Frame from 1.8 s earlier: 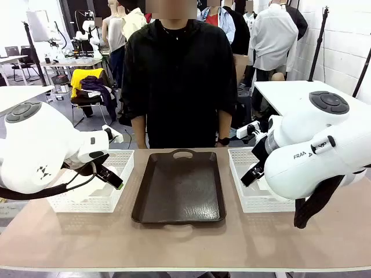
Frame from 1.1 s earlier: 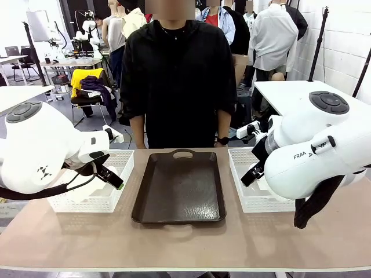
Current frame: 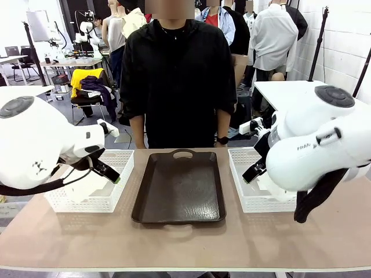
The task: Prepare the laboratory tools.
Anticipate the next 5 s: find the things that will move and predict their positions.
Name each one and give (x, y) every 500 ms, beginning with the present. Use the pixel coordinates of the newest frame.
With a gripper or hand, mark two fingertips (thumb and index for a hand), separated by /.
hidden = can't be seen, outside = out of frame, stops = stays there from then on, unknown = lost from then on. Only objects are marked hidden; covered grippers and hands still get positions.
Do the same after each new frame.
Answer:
hand on the right: outside outside outside outside outside outside outside outside outside (214, 144)/(227, 151) (223, 138)/(247, 144)
robot's left gripper: (118, 183)/(100, 172) (106, 160)/(88, 154) (75, 134)/(64, 134) (60, 139)/(51, 136) (50, 139)/(43, 137) (49, 142)/(42, 141) (46, 139)/(41, 140) (38, 147)/(36, 151) (37, 143)/(35, 147) stops
robot's right gripper: (265, 170)/(245, 183) (274, 154)/(257, 165) (314, 142)/(299, 149) (333, 136)/(319, 138) (336, 144)/(323, 145) (322, 149)/(310, 151) (328, 146)/(317, 147) (330, 151)/(323, 148) (332, 153)/(324, 150) stops

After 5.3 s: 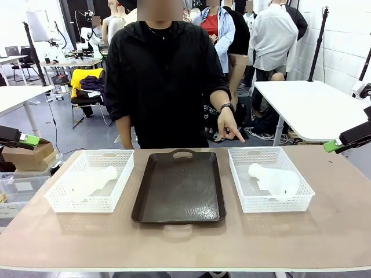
robot's right gripper: (334, 153)/(325, 150) (334, 153)/(325, 150) (336, 150)/(326, 148) (321, 112)/(306, 124) (291, 133)/(279, 150) (275, 143)/(262, 159) (260, 159)/(247, 172) (261, 160)/(249, 172) (264, 166)/(252, 177) (263, 167)/(251, 178) (263, 169)/(251, 179)

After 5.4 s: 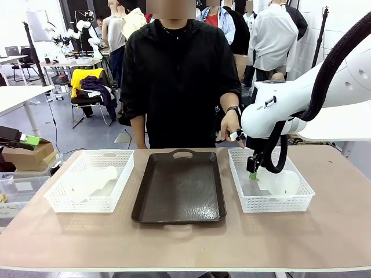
translucent conical flask: (277, 181) (279, 181) (281, 180) (283, 180) (283, 180) (283, 180) (283, 180) (283, 180) (287, 176) (297, 152) (249, 138)
white perforated plastic basket: (270, 180) (272, 180) (274, 180) (277, 180) stops
hand on the right: (222, 139)/(243, 147) (222, 139)/(244, 147) (222, 139)/(244, 147) (223, 139)/(244, 148) (214, 138)/(232, 147) (188, 141)/(194, 152) (179, 140)/(183, 151) (180, 139)/(184, 151) (181, 139)/(185, 151) stops
robot's right gripper: (261, 171)/(251, 180) (260, 173)/(253, 179) (262, 172)/(255, 179) (262, 172)/(255, 179) (262, 172)/(255, 179) (262, 172)/(255, 179) (262, 172)/(255, 179) (262, 172)/(255, 179) (266, 168)/(258, 174) (275, 141)/(265, 147) (231, 127)/(221, 135)

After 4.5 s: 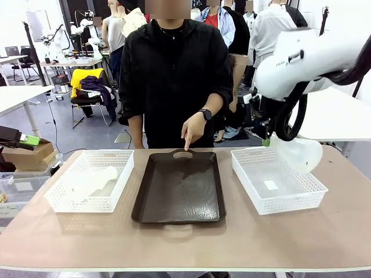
translucent conical flask: (297, 152) (249, 138) (203, 145) (190, 158) (187, 170) (185, 174) stops
hand on the right: (183, 138)/(186, 151) (183, 137)/(187, 151) (184, 137)/(188, 151) (190, 109)/(188, 124) (191, 90)/(183, 103) (181, 122)/(174, 129) (179, 121)/(173, 127) (180, 120)/(174, 125) (181, 120)/(175, 126) (182, 121)/(176, 128) outside
robot's right gripper: (275, 141)/(265, 147) (231, 127)/(221, 135) (185, 135)/(177, 144) (172, 147)/(164, 155) (170, 163)/(162, 170) stops

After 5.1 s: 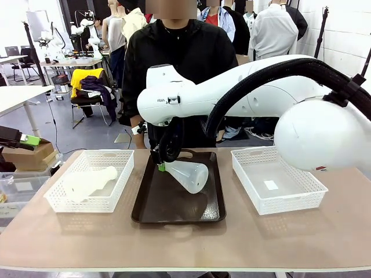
translucent conical flask: (185, 175) (185, 175) (185, 175) (185, 175) (183, 167) (183, 146) (177, 136) (170, 142) (169, 150) (175, 153) (177, 156)
hand on the right: outside (197, 119)/(194, 137) (191, 116)/(188, 123) outside outside outside outside outside outside outside outside
robot's right gripper: (170, 164)/(162, 171) (170, 164)/(162, 171) (170, 164)/(162, 171) (170, 164)/(162, 171) (169, 162)/(161, 169) (164, 129)/(156, 136) (169, 119)/(162, 127) (161, 96)/(156, 105) (162, 129)/(160, 138) (172, 128)/(169, 135) (173, 131)/(170, 137)

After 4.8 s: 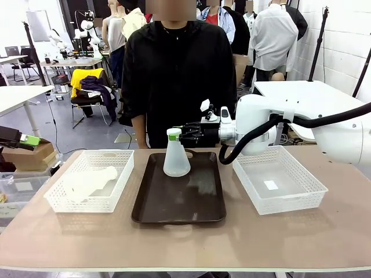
hand on the left: outside outside outside outside outside (158, 142)/(155, 145) (133, 139)/(113, 146) (130, 137)/(112, 145) (130, 137)/(111, 146) (133, 136)/(114, 146) (137, 134)/(117, 144)
robot's left gripper: (38, 143)/(35, 147) (38, 143)/(35, 147) (38, 143)/(35, 147) (38, 143)/(35, 147) (38, 143)/(35, 147) (38, 143)/(35, 147) (38, 143)/(35, 147) (38, 143)/(35, 147) (38, 143)/(35, 147) (38, 143)/(35, 147) (69, 122)/(62, 116)
robot's right gripper: (174, 130)/(170, 136) (173, 131)/(170, 137) (177, 132)/(172, 144) (185, 136)/(180, 147) (185, 138)/(180, 149) (185, 138)/(180, 149) (194, 135)/(190, 148) (240, 122)/(234, 133) (275, 115)/(262, 123) (277, 118)/(264, 126) (277, 119)/(265, 127)

